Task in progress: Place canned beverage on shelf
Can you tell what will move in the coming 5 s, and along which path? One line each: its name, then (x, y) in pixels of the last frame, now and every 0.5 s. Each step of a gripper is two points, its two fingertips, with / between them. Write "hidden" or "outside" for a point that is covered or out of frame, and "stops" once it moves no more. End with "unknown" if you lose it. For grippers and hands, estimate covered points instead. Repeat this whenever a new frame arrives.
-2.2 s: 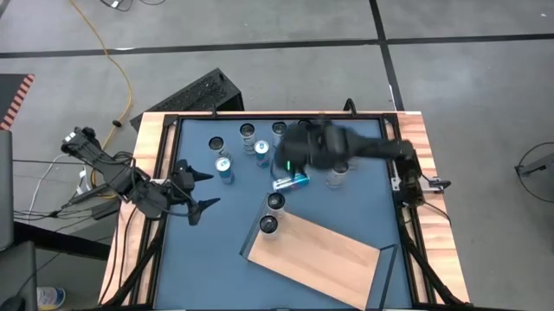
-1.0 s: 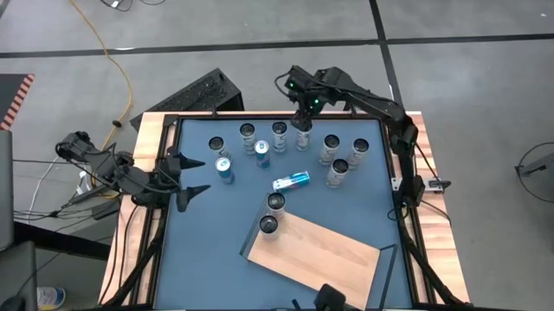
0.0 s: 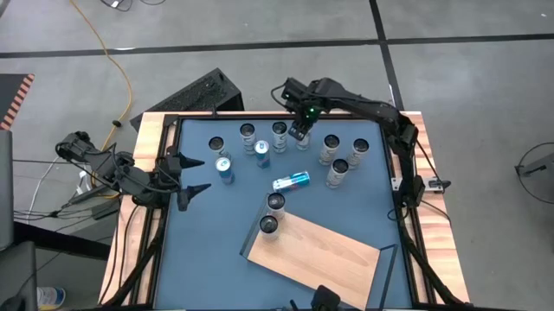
silver can with black lid: (303, 136) (303, 136) (303, 136) (303, 136) (303, 136) (303, 136) (297, 147) (287, 166) (282, 206) (287, 251) (289, 254)
robot's right gripper: (298, 129)/(306, 118) (299, 127)/(304, 118) (307, 127)/(313, 114) (302, 130)/(312, 113) (299, 133)/(308, 116) (301, 131)/(308, 119) (300, 127)/(306, 116) (296, 139)/(303, 125) (281, 220)/(284, 200) (292, 250)/(296, 232) (288, 254)/(291, 236)

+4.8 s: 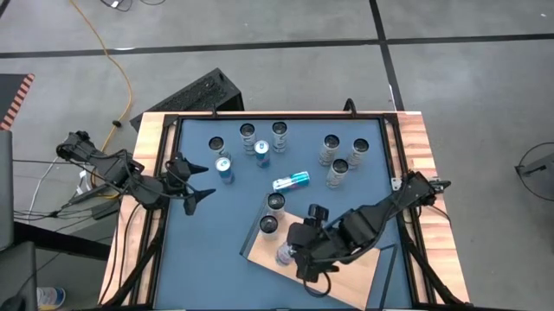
robot's right gripper: (291, 251)/(294, 233) (285, 258)/(288, 241) (286, 255)/(288, 238) (287, 255)/(289, 238) (288, 257)/(291, 238) (290, 259)/(292, 239) (289, 259)/(292, 236) (289, 255)/(293, 233) (290, 255)/(294, 233) (307, 261)/(305, 238) (332, 252)/(329, 231)

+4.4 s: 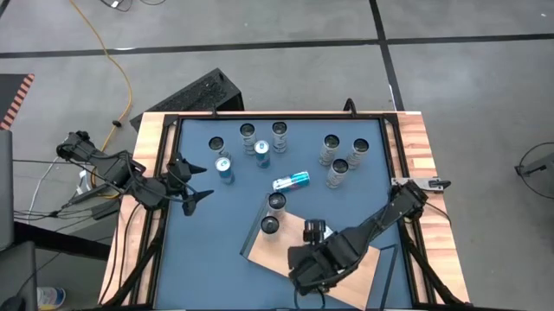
silver can with black lid: hidden hidden (308, 256) (306, 254) (304, 250) (309, 241) (311, 224) (312, 210) hidden (336, 197) (344, 205)
robot's right gripper: (306, 263)/(305, 239) (330, 253)/(326, 232) (331, 247)/(325, 228) (328, 246)/(321, 228) (328, 245)/(322, 227) (331, 239)/(329, 227) (335, 221)/(334, 208) (337, 207)/(337, 195) (337, 202)/(338, 190) (361, 204)/(365, 193) (366, 218)/(372, 209)

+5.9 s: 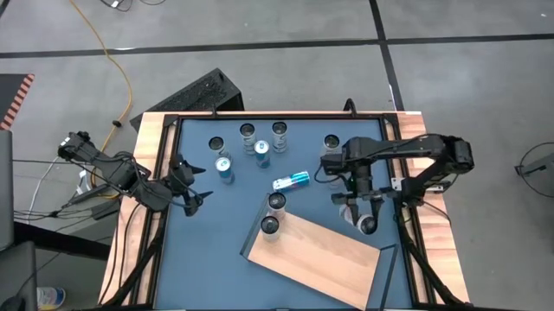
silver can with black lid: (358, 219) (355, 235) (352, 252) (351, 266) (359, 268) (363, 270) (358, 271) (353, 265) (348, 258) (342, 254) (339, 252)
robot's right gripper: (359, 226)/(373, 225) (375, 255)/(390, 251) (353, 272)/(366, 266) (350, 272)/(363, 266) (363, 270)/(378, 262) (368, 276)/(381, 268) (360, 277)/(376, 267) (353, 269)/(370, 261) (344, 257)/(361, 251) (333, 248)/(350, 242) (329, 242)/(344, 234)

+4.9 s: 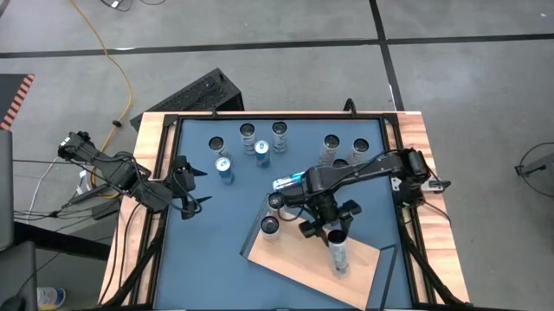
silver can with black lid: (338, 252) (341, 251) (337, 249) (326, 239) (311, 225) hidden hidden hidden (319, 231) (319, 231) hidden
robot's left gripper: (208, 175)/(212, 196) (208, 175)/(212, 196) (208, 174)/(212, 196) (208, 172)/(212, 193) (207, 170)/(213, 191) (207, 169)/(213, 189) (222, 192)/(218, 215) (256, 209)/(249, 235) (288, 219)/(278, 243) (244, 207)/(234, 236) (224, 204)/(214, 233)
robot's right gripper: (329, 244)/(345, 236) (329, 237)/(343, 228) (326, 236)/(340, 226) (311, 224)/(326, 214) (307, 219)/(321, 209) (305, 217)/(320, 206) (304, 219)/(317, 206) (310, 213)/(324, 199) (318, 219)/(330, 200) (311, 222)/(320, 202) (310, 225)/(319, 208)

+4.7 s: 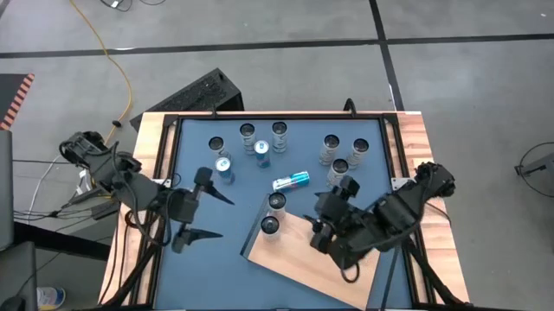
robot's left gripper: (234, 205)/(224, 234) (221, 206)/(210, 234) (220, 204)/(210, 232) (219, 203)/(210, 231) stops
robot's right gripper: (305, 214)/(315, 196) (312, 232)/(322, 216) (321, 236)/(331, 225) (327, 244)/(335, 233) (330, 247)/(336, 237) (331, 256)/(342, 239) (317, 242)/(330, 226) (313, 231)/(325, 214) (314, 229)/(324, 212) (322, 237)/(333, 220) (325, 240)/(335, 223)

